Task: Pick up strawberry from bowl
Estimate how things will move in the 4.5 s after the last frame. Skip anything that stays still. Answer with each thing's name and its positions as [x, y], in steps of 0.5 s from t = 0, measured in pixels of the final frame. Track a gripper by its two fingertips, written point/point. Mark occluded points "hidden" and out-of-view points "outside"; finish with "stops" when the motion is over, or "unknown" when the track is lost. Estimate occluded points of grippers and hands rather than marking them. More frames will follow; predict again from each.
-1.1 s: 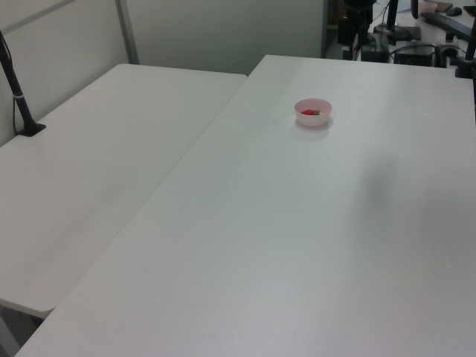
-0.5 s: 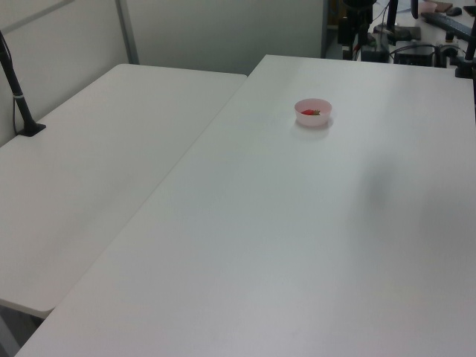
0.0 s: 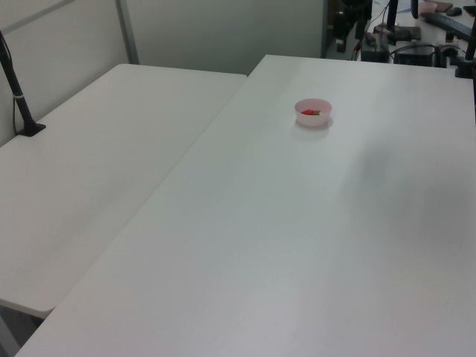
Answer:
red strawberry: [311, 114] [311, 114] [311, 114] [311, 114] [312, 113] [317, 101] [333, 90] [342, 94] [342, 99] [341, 100]
gripper: [359, 38]/[342, 50] [340, 66]/[323, 78] [327, 91]/[311, 100] [321, 105]/[306, 112] [317, 111]/[307, 116] [319, 100]/[310, 104] [341, 84]/[334, 90] [344, 90]/[336, 98] [341, 71]/[329, 84] [337, 59]/[324, 72]

